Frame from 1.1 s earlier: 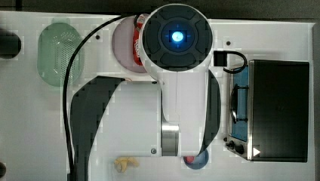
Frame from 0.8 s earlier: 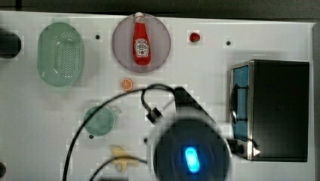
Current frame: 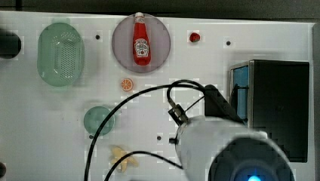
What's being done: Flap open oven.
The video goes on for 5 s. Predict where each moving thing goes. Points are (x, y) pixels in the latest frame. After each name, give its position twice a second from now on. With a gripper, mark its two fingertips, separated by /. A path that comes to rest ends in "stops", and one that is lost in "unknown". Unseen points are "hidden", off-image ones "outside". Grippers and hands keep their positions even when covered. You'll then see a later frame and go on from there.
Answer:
blue oven door with black handle: (240, 103) (240, 103) (240, 103) (240, 103) (240, 103) (240, 103) (235, 103) (231, 103) (224, 103) (216, 102) (213, 102)
gripper: (192, 134)/(184, 124) (200, 132)/(193, 124) (234, 114)/(224, 109) (249, 107)/(240, 105) (252, 112)/(243, 111) (249, 106)/(241, 105) (244, 103)/(236, 103) (234, 101)/(226, 102) (214, 100)/(207, 100) (202, 103)/(195, 104) (193, 105)/(188, 106)

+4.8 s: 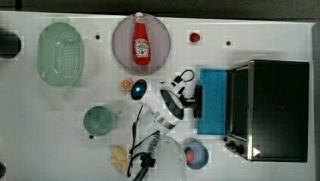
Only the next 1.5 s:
gripper: (194, 105)/(188, 106) (193, 105)/(187, 105) (180, 95)/(174, 93) (177, 78)/(170, 72)

